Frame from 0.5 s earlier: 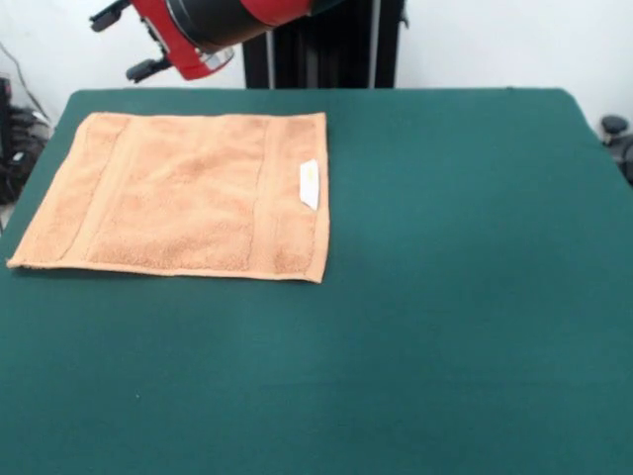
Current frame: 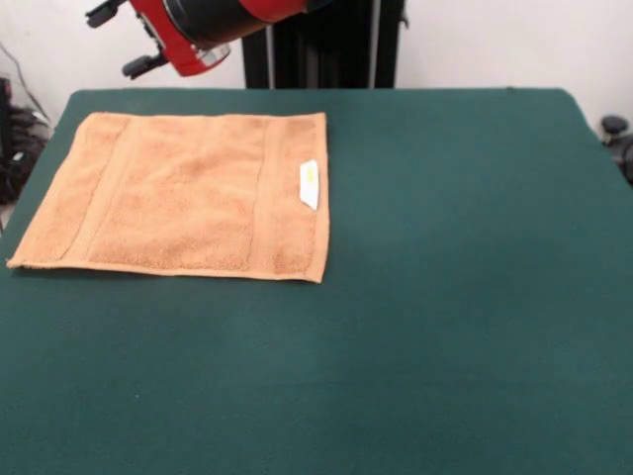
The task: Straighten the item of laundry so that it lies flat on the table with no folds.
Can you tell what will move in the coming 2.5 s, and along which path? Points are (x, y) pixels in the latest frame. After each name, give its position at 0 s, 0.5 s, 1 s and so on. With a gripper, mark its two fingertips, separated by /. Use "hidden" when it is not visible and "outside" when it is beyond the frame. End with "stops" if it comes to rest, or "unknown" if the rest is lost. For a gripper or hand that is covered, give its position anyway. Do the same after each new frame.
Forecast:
gripper: (121, 69)/(94, 30) (124, 74)/(97, 37) (137, 163)/(107, 134) (157, 212)/(127, 186) (186, 226)/(155, 203) (194, 224)/(163, 201)

